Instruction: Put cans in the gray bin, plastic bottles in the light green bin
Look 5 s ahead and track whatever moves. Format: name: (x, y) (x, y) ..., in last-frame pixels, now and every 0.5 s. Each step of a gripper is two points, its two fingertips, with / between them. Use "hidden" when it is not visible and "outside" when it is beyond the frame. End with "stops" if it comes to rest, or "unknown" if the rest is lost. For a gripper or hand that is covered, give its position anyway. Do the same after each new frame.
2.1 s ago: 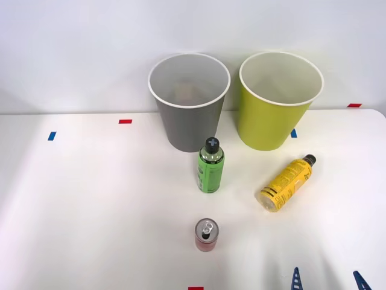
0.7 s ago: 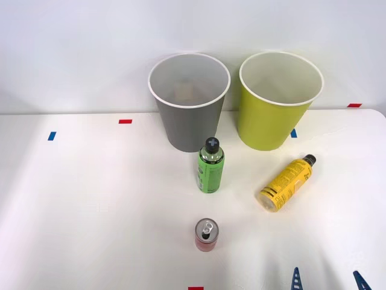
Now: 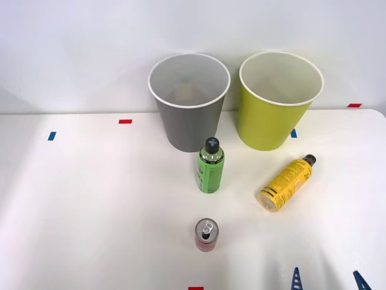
robot's right gripper: (299, 271)/(354, 275) (299, 271)/(354, 275) (299, 271)/(354, 275) (304, 265)/(359, 270) (308, 236)/(357, 241) (301, 208)/(344, 210) (294, 203)/(336, 203) (294, 185)/(335, 199) (291, 176)/(326, 199) (278, 166)/(310, 190) (281, 169)/(312, 197)

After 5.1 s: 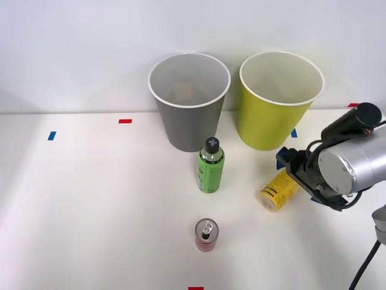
yellow plastic bottle: (286, 184) (286, 184) (286, 184) (286, 184) (286, 184) (287, 184) (289, 183) (304, 172) (330, 166) (339, 135) (319, 79)
robot's right gripper: (281, 169)/(312, 197) (283, 168)/(313, 196) (281, 168)/(309, 196) (278, 165)/(305, 192) (279, 167)/(306, 193) (285, 173)/(300, 187) (290, 177)/(296, 181) (297, 165)/(304, 167) (326, 163)/(334, 165) (333, 123)/(342, 123) (317, 54)/(325, 55)

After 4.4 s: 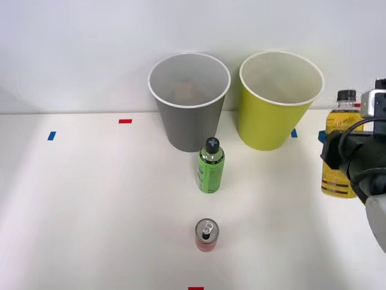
yellow plastic bottle: (343, 146) (323, 90) (304, 34) (292, 24) (286, 22) (280, 51) (268, 101) stops
robot's right gripper: (334, 133)/(343, 134) (320, 72)/(329, 72) (303, 6)/(311, 7) (287, 1)/(295, 1) (279, 4)/(286, 4) (269, 5)/(307, 4) (286, 20)/(335, 14) (336, 71)/outside (362, 138)/outside (360, 188)/outside (353, 217)/outside

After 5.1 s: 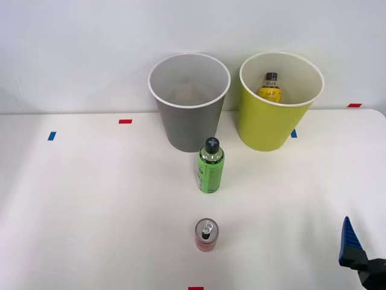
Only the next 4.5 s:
robot's right gripper: (350, 220)/outside (322, 234)/(377, 236) (293, 244)/(344, 240) (282, 259)/(333, 253) (288, 271)/(340, 270) stops

